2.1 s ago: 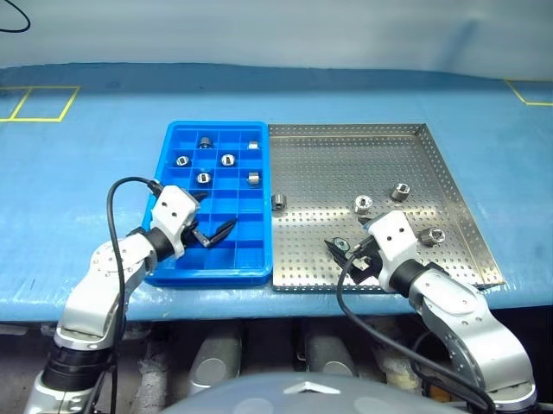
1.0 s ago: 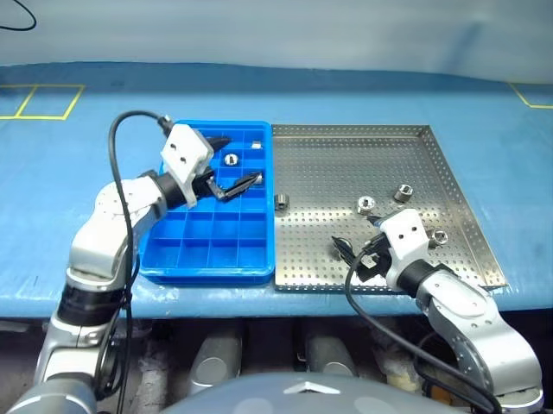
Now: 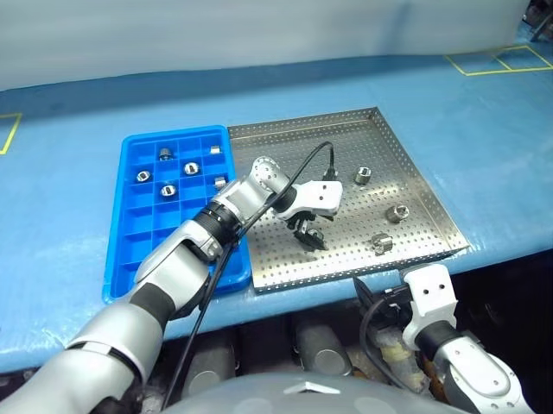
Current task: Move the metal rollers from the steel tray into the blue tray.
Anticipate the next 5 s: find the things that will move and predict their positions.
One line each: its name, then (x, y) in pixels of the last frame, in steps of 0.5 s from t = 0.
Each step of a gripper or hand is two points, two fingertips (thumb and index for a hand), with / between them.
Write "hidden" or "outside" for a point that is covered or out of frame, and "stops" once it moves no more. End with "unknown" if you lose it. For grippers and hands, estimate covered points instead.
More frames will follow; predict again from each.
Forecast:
metal roller: (313, 238) (307, 232) (305, 227) (304, 210) (279, 158) (178, 180) (169, 199) (177, 199) hidden hidden hidden
metal roller: hidden hidden hidden hidden (244, 204) hidden hidden hidden (265, 203) (271, 201) (278, 202)
metal roller: hidden hidden hidden (326, 191) (331, 194) (363, 204) (365, 204) (366, 204) hidden hidden hidden
metal roller: (381, 243) (374, 239) (375, 239) (378, 241) hidden (411, 263) (413, 264) (414, 266) hidden hidden hidden
metal roller: (397, 213) (389, 209) (390, 210) (393, 211) (399, 215) (432, 235) (434, 237) (428, 233) (418, 226) (423, 228) hidden
metal roller: (363, 175) (354, 173) (355, 173) (358, 174) (365, 177) (400, 191) (402, 193) (395, 189) (384, 184) (390, 186) (396, 189)
left gripper: (332, 217)/(326, 248) (317, 226)/(313, 242) (313, 221)/(308, 237) (309, 204)/(305, 221) (282, 150)/(285, 166) (180, 173)/(189, 186) (168, 191)/(179, 202) (203, 176)/(222, 199) (244, 166)/(265, 204) (231, 180)/(253, 217) (227, 186)/(251, 222)
right gripper: (353, 276)/(397, 266) (350, 266)/(392, 254) (346, 258)/(388, 246) (338, 252)/(379, 238) (298, 225)/(335, 206) (230, 221)/(258, 189) (217, 231)/(243, 198) (251, 222)/(280, 193) (287, 219)/(312, 192) (277, 224)/(290, 201) (276, 210)/(281, 194)

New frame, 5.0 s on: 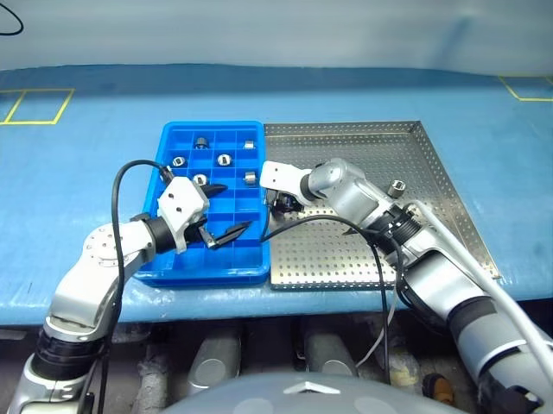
metal roller: hidden hidden hidden (179, 200) (180, 201) hidden (152, 212) (132, 225) (111, 239) (110, 240) (114, 237)
metal roller: (278, 202) (285, 192) hidden hidden hidden (229, 202) hidden hidden (168, 222) stops
metal roller: hidden hidden hidden (365, 204) (366, 204) (365, 204) (348, 198) hidden hidden (297, 182) (300, 179)
metal roller: hidden hidden hidden (413, 264) (414, 266) (414, 266) hidden hidden (353, 228) stops
metal roller: hidden hidden (434, 236) (434, 237) (435, 238) (435, 238) (404, 216) (385, 207) (365, 197) stops
metal roller: (396, 189) (401, 190) (403, 191) (403, 192) (404, 192) (404, 192) (372, 178) hidden hidden (327, 164) (330, 165)
left gripper: (227, 186)/(251, 222) (219, 183)/(246, 216) (202, 179)/(234, 209) (192, 185)/(225, 213) (195, 190)/(226, 220) (215, 174)/(243, 210) (284, 157)/(304, 189) (324, 160)/(332, 191) (323, 164)/(325, 191) (308, 167)/(308, 188) (304, 173)/(302, 190)
right gripper: (276, 210)/(281, 194) (275, 181)/(282, 168) (258, 169)/(267, 159) (237, 200)/(247, 189) (224, 198)/(235, 185) (249, 183)/(269, 165) (323, 201)/(355, 189) (339, 232)/(375, 223) (333, 234)/(369, 227) (328, 229)/(363, 223) (325, 227)/(361, 220)

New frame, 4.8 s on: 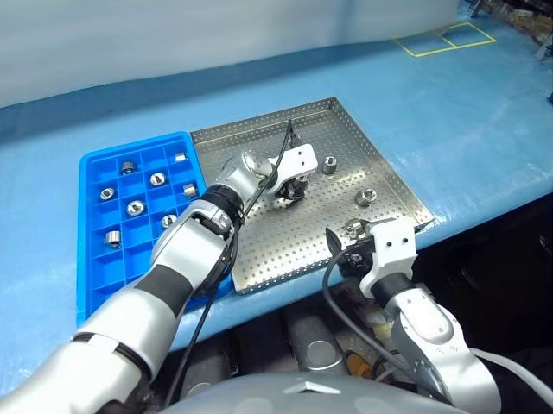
metal roller: (112, 238) (116, 235) (136, 221) hidden (150, 214) (118, 235) (98, 251) (102, 248) (109, 242) stops
metal roller: (168, 222) (172, 220) (192, 212) (218, 203) hidden (175, 220) (156, 229) (159, 228) (166, 224) stops
metal roller: (300, 180) (300, 176) (339, 136) (376, 133) (361, 128) (316, 118) (291, 116) (296, 116) (305, 117) stops
metal roller: (354, 229) (356, 229) hidden (407, 255) hidden (359, 229) (340, 222) (344, 223) (351, 225) (354, 226) (355, 223)
metal roller: (365, 198) (369, 198) (391, 209) (419, 224) (408, 217) (371, 198) (350, 191) (353, 191) (361, 195) stops
metal roller: (329, 165) (332, 165) (356, 172) (386, 183) (373, 178) (333, 168) hidden hidden (327, 162) stops
left gripper: (305, 175)/(302, 193) (304, 170)/(302, 185) (269, 146)/(270, 153) (280, 139)/(290, 150) (339, 146)/(345, 176) (346, 153)/(347, 179) (334, 147)/(336, 170) (355, 159)/(359, 193) (356, 178)/(356, 217) (358, 191)/(354, 230) (359, 196)/(354, 229)
right gripper: (326, 227)/(361, 220) (325, 227)/(360, 221) (312, 222)/(344, 212) (304, 220)/(335, 208) (321, 230)/(354, 221) (333, 236)/(369, 232) (333, 234)/(370, 230) (330, 232)/(365, 227) (326, 234)/(362, 229) (323, 235)/(359, 230) (322, 240)/(360, 235)

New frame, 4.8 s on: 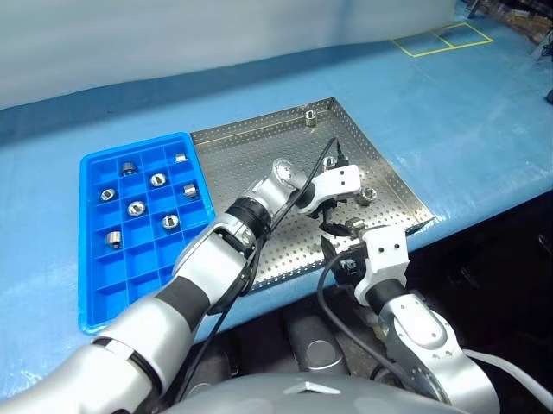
metal roller: (113, 238) (108, 242) (103, 246) (109, 242) (138, 223) (166, 208) (182, 199) (180, 200) (175, 202) (170, 204) (170, 204)
metal roller: (170, 222) (166, 224) (161, 227) (166, 224) hidden hidden (233, 200) (230, 200) (226, 202) (222, 203) (220, 205)
metal roller: (311, 118) (305, 117) (298, 117) (305, 117) (340, 124) (376, 134) (398, 140) (395, 139) (389, 137) (384, 135) (384, 135)
metal roller: (355, 227) (355, 218) (356, 210) (340, 182) (281, 142) (210, 173) (174, 195) (189, 205) (194, 214) (192, 226) (189, 230)
metal roller: (366, 197) (361, 194) (356, 191) (362, 194) (391, 209) (421, 227) (437, 238) (434, 237) (429, 233) (425, 231) (425, 231)
metal roller: (329, 163) (324, 162) (319, 162) (324, 163) (355, 173) (386, 186) (405, 194) (401, 192) (396, 190) stops
left gripper: (359, 196)/(353, 233) (359, 196)/(355, 224) (359, 196)/(358, 214) (341, 175)/(344, 186) (277, 137)/(286, 147) (202, 169)/(214, 178) (165, 193)/(179, 201) (181, 201)/(194, 209) (185, 210)/(198, 219) (181, 218)/(197, 231) (186, 193)/(215, 217)
right gripper: (321, 235)/(359, 230) (325, 247)/(363, 241) (330, 259)/(367, 252) (326, 250)/(361, 241) (303, 218)/(335, 205) (268, 219)/(294, 200) (245, 221)/(269, 198) (246, 222)/(271, 201) (252, 222)/(277, 202) (254, 223)/(279, 202) (276, 213)/(304, 196)

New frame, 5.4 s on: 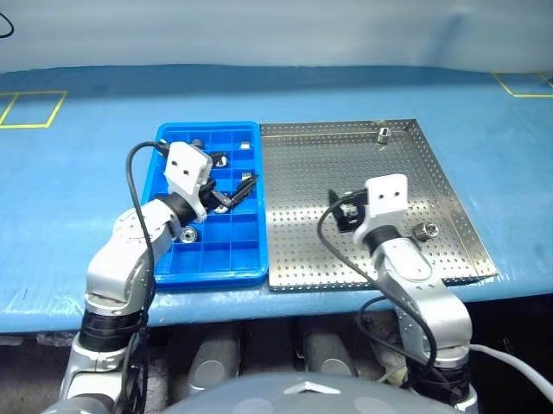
metal roller: hidden (152, 212) (150, 214) (150, 214) (154, 212) (169, 205) (180, 200) (181, 199) (178, 201) (168, 205) (158, 210)
metal roller: (220, 205) hidden (203, 210) (203, 210) hidden (223, 204) hidden (231, 203) (231, 203) hidden hidden
metal roller: (384, 135) (359, 129) (357, 128) (357, 128) (361, 129) (405, 162) (402, 237) (399, 245) (394, 242) (384, 236) (374, 229)
metal roller: (188, 235) hidden hidden (175, 240) hidden (194, 232) (202, 225) (203, 224) (203, 224) hidden hidden
metal roller: (425, 231) (409, 217) (405, 216) (405, 216) (361, 172) (270, 169) (230, 211) (225, 240) (218, 252) (212, 260) (205, 268)
metal roller: hidden (371, 179) (369, 178) (369, 178) hidden (396, 188) (404, 193) (405, 194) (405, 194) hidden hidden
left gripper: (225, 154)/(257, 175) (283, 167)/(311, 198) (292, 185)/(316, 218) (302, 197)/(326, 229) (266, 147)/(298, 173) (198, 168)/(233, 194) (169, 189)/(208, 213) (171, 196)/(210, 220) (188, 192)/(223, 217) (214, 182)/(246, 209) (240, 172)/(270, 200)
right gripper: (330, 190)/(366, 181) (401, 207)/(436, 200) (389, 211)/(423, 204) (397, 215)/(415, 210) (353, 173)/(370, 166) (260, 174)/(278, 163) (221, 218)/(238, 204) (217, 247)/(233, 232) (241, 240)/(263, 229) (307, 200)/(345, 201) (373, 161)/(427, 173)
human hand: outside outside outside outside (417, 110)/(408, 100) (415, 165)/(407, 152) (410, 241)/(397, 225) outside outside outside outside

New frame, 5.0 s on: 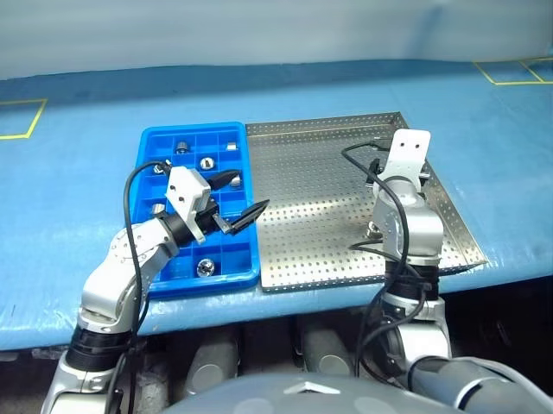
metal roller: (158, 210) (160, 209) (160, 209) (168, 205) (179, 200) (198, 193) (197, 194) (194, 195) (158, 210) (142, 218) (129, 228)
metal roller: hidden (212, 207) (212, 207) (219, 205) (227, 203) (245, 200) (245, 200) (244, 201) hidden hidden (179, 222)
metal roller: (374, 229) hidden hidden hidden (398, 242) (408, 250) (412, 253) (409, 251) (377, 232) (363, 222) (352, 216)
metal roller: hidden hidden hidden hidden (202, 225) (218, 216) (217, 218) (216, 220) hidden hidden (155, 252)
metal roller: (205, 268) (206, 267) (206, 267) (212, 265) (220, 261) hidden hidden (230, 257) (205, 268) (194, 273) hidden
metal roller: hidden hidden hidden hidden (210, 174) (175, 221) (172, 242) (179, 248) hidden hidden (120, 292)
left gripper: (240, 172)/(270, 200) (239, 176)/(267, 204) (239, 176)/(267, 204) (198, 182)/(233, 205) (148, 189)/(190, 207) (126, 226)/(169, 242) (144, 225)/(184, 245) (172, 200)/(210, 225) (241, 170)/(270, 198) (314, 178)/(326, 220) (357, 185)/(353, 227)
right gripper: (373, 161)/(427, 173) (365, 172)/(406, 179) (373, 176)/(394, 179) (306, 178)/(323, 175) (221, 181)/(236, 170) (169, 229)/(184, 214) (185, 230)/(202, 213) (232, 205)/(253, 185) (378, 197)/(415, 189) (361, 231)/(398, 221) (348, 243)/(387, 237)

